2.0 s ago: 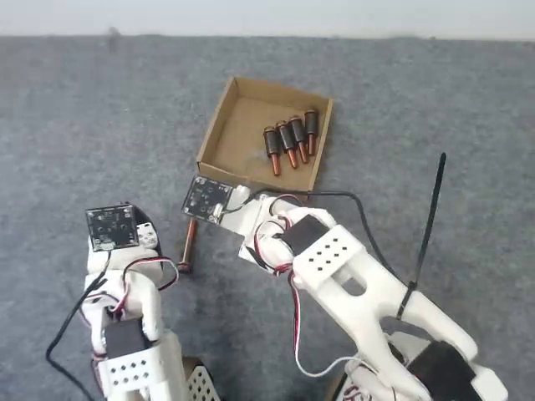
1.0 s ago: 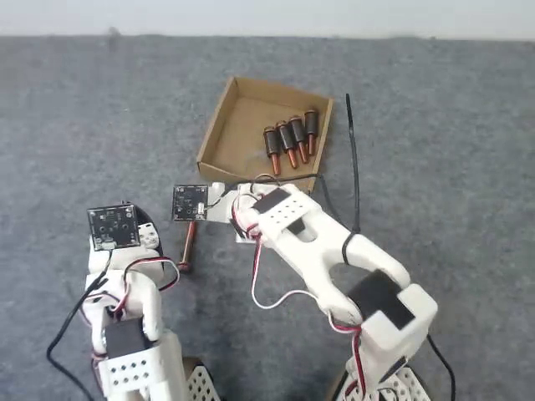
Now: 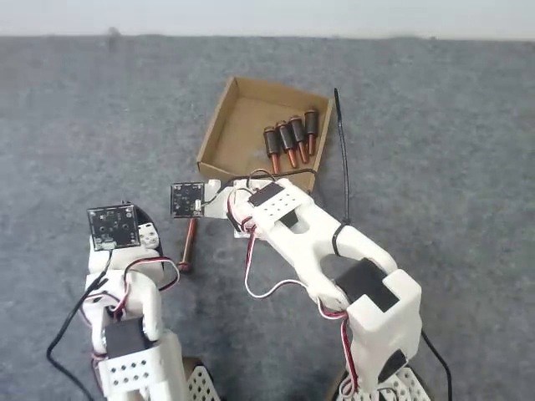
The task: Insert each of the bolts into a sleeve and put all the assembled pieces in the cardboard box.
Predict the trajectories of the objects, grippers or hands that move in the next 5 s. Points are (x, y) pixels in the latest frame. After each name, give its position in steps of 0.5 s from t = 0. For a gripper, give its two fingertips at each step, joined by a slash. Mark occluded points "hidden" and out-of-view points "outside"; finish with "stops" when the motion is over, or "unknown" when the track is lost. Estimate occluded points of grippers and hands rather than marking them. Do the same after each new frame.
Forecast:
copper bolt: (188, 245) (188, 245) (188, 245) (188, 245) (188, 245) hidden hidden hidden (160, 239) stops
left gripper: (121, 202)/(129, 201) (127, 209)/(135, 209) (134, 217)/(142, 217) (146, 221)/(158, 222) (161, 224)/(181, 225) (178, 243)/(200, 247) (179, 244)/(196, 249) (165, 241)/(179, 247) (150, 239)/(163, 246) (145, 240)/(160, 264) (140, 241)/(158, 282)
right gripper: (249, 231)/(251, 216) (301, 215)/(309, 205) (354, 198)/(367, 194) (375, 191)/(391, 190) stops

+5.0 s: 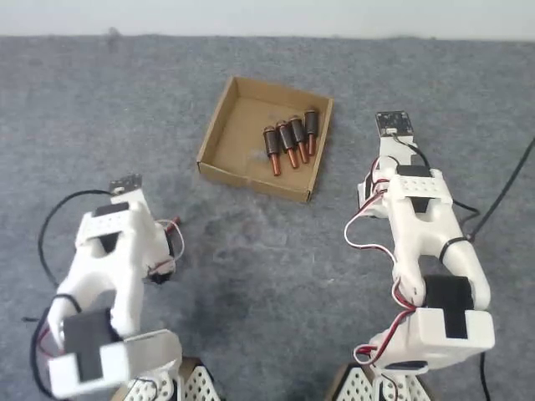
copper bolt: (160, 239) (156, 231) (156, 233) (153, 229) (148, 225) (142, 218) (140, 204) (141, 199) (141, 199) (141, 211) (152, 218)
left gripper: (140, 241)/(158, 282) (140, 226)/(155, 267) (142, 230)/(156, 256) (139, 226)/(150, 245) (135, 222)/(144, 236) (129, 212)/(135, 227) (124, 194)/(125, 210) (125, 186)/(125, 202) (119, 198)/(135, 189) (125, 205)/(142, 196) (140, 208)/(157, 204)

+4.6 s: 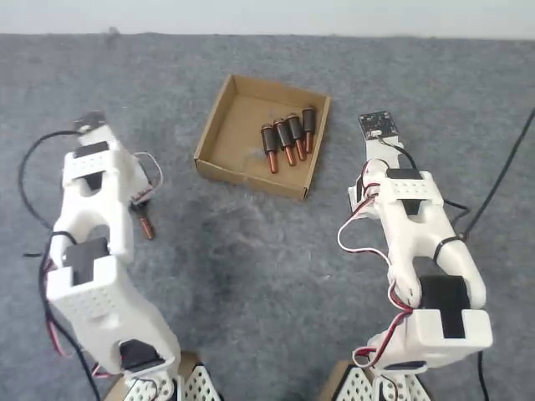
copper bolt: (140, 214) (155, 219) (169, 224) (172, 225) (171, 224) (171, 222) (171, 220) stops
black sleeve: hidden hidden hidden hidden hidden hidden hidden hidden hidden (283, 153) (280, 189)
left gripper: (126, 206)/(144, 199) (143, 209)/(161, 205) (160, 212)/(178, 212) (163, 213)/(181, 213) (163, 212)/(180, 212) (162, 210)/(179, 210) stops
right gripper: (367, 195)/(383, 193) (367, 195)/(383, 193) (367, 195)/(383, 193) (367, 195)/(383, 193) (365, 191)/(381, 189) (352, 171)/(369, 168) (336, 156)/(353, 152) (312, 148)/(330, 144) (288, 141)/(306, 136) (273, 154)/(291, 148) (270, 191)/(289, 184)

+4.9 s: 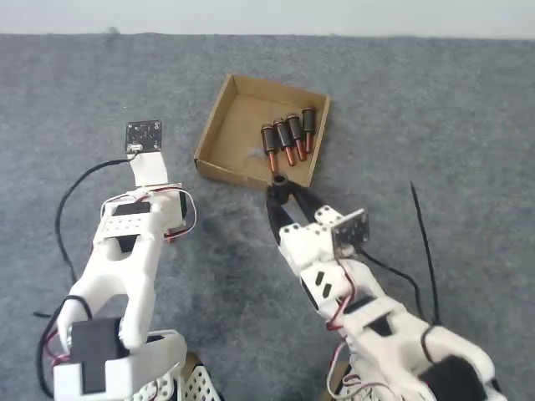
copper bolt: (171, 217) hidden hidden hidden (200, 148) (203, 150) (207, 152) (213, 157) (224, 167) (231, 176) (234, 183)
black sleeve: (280, 188) (278, 195) (275, 202) (274, 203) (272, 202) (265, 208) (258, 213) (254, 217) (255, 218) stops
left gripper: (162, 206)/(178, 206) (164, 203)/(180, 203) (166, 200)/(182, 200) (178, 173)/(192, 173) (192, 140)/(206, 138) (196, 142)/(210, 140) (199, 144)/(214, 142) (206, 149)/(220, 147) (216, 158)/(231, 157) (223, 168)/(239, 167) (225, 174)/(240, 174)
right gripper: (270, 190)/(289, 183) (268, 197)/(287, 190) (266, 204)/(284, 196) (265, 205)/(283, 197) (263, 205)/(281, 197) (256, 211)/(274, 202) (250, 216)/(267, 207) (246, 220)/(263, 211) stops

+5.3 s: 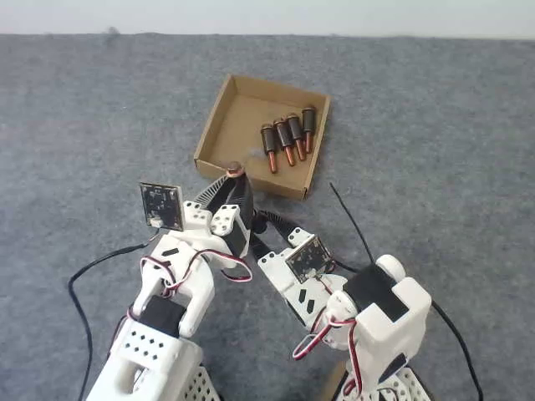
copper bolt: (236, 185) (240, 191) (254, 209) (262, 220) (263, 220) (263, 221) (265, 221) (266, 214) (266, 179) (267, 145) hidden
black sleeve: (257, 221) (258, 222) (260, 220) (261, 219) (261, 219) (262, 220) (264, 219) (265, 212) (265, 178) (266, 144) hidden
left gripper: (227, 175)/(242, 175) (230, 183)/(246, 182) (239, 198)/(258, 199) (238, 205)/(261, 207) (224, 200)/(249, 201) (209, 195)/(237, 195) (181, 215)/(199, 215) (159, 231)/(168, 232) (162, 235)/(171, 236) (164, 239)/(173, 240) (165, 241)/(174, 241)
right gripper: (249, 224)/(265, 214) (250, 225)/(266, 215) (251, 223)/(269, 212) (252, 222)/(271, 211) (252, 222)/(271, 212) (252, 222)/(271, 212) (254, 222)/(272, 212) (256, 214)/(273, 205) (256, 180)/(274, 171) (257, 145)/(275, 137) (255, 135)/(273, 128)

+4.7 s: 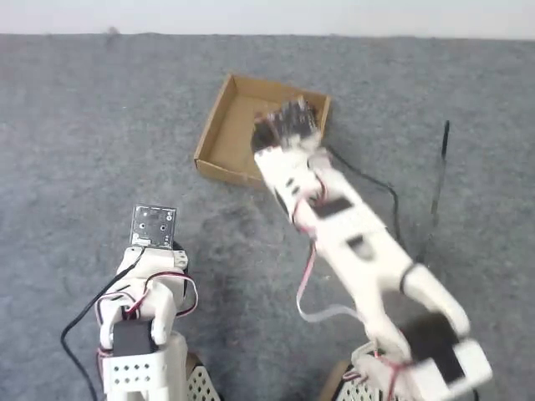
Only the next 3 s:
copper bolt: (267, 131) hidden hidden hidden (259, 150) stops
black sleeve: (266, 130) hidden hidden hidden (257, 143) stops
right gripper: (257, 131)/(275, 124) (254, 138)/(272, 131) (252, 144)/(269, 138) (271, 147)/(289, 141) (310, 147)/(329, 140) (347, 196)/(362, 194) (354, 250)/(366, 248)

